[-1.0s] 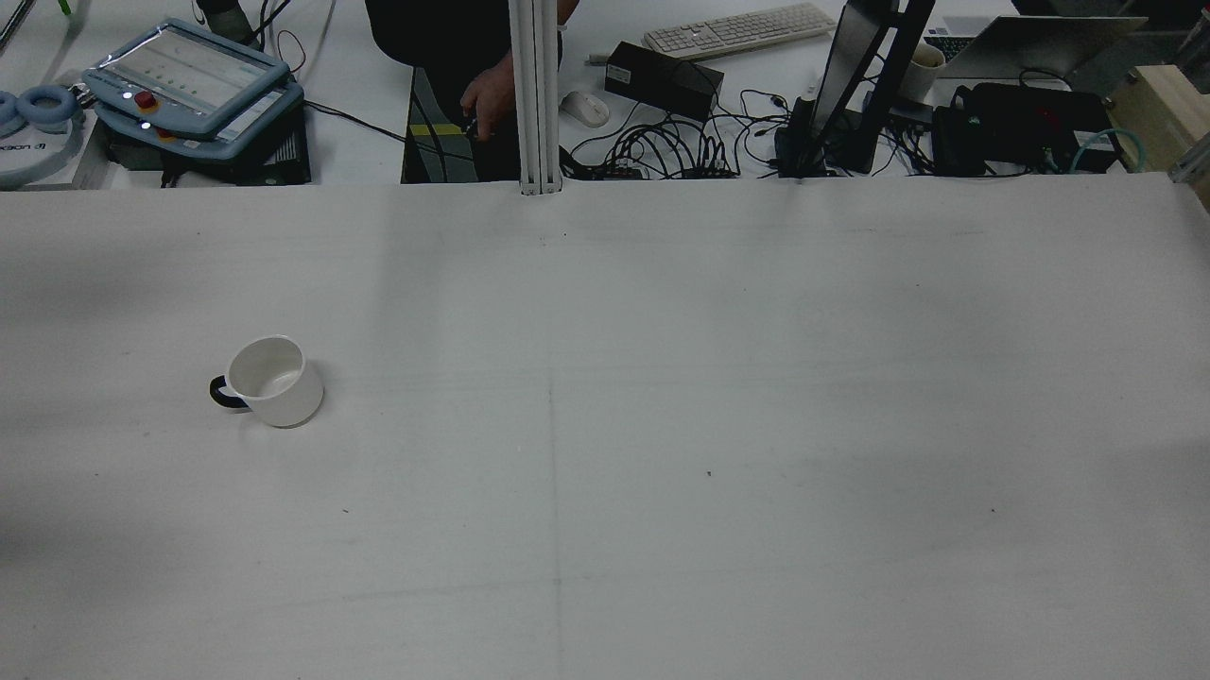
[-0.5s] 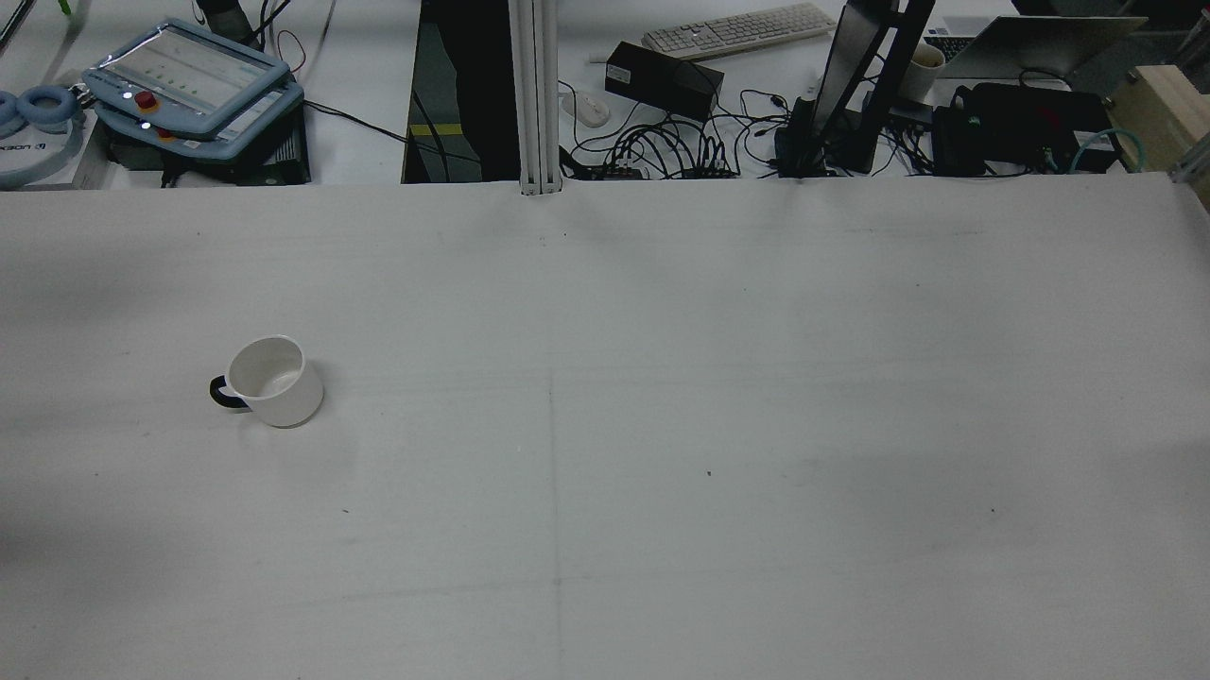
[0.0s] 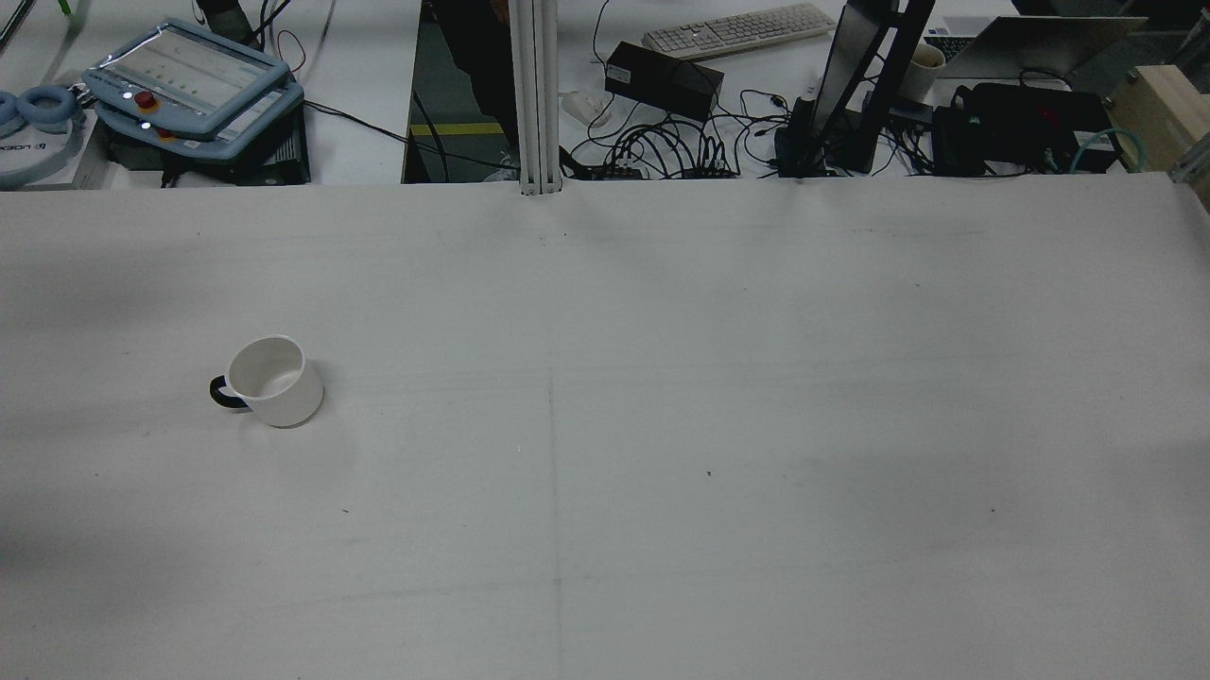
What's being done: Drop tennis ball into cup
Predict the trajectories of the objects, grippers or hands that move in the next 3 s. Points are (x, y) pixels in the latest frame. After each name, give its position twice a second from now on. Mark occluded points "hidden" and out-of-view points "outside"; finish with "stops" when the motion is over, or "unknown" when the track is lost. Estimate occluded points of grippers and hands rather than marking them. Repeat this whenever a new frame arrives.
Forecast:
yellow tennis ball: hidden (53, 178) (155, 262) (167, 273) (171, 269) (197, 295) (268, 374)
five-fingered robot hand: hidden (126, 212) (214, 294) (228, 305) (244, 301) (228, 285) (222, 283)

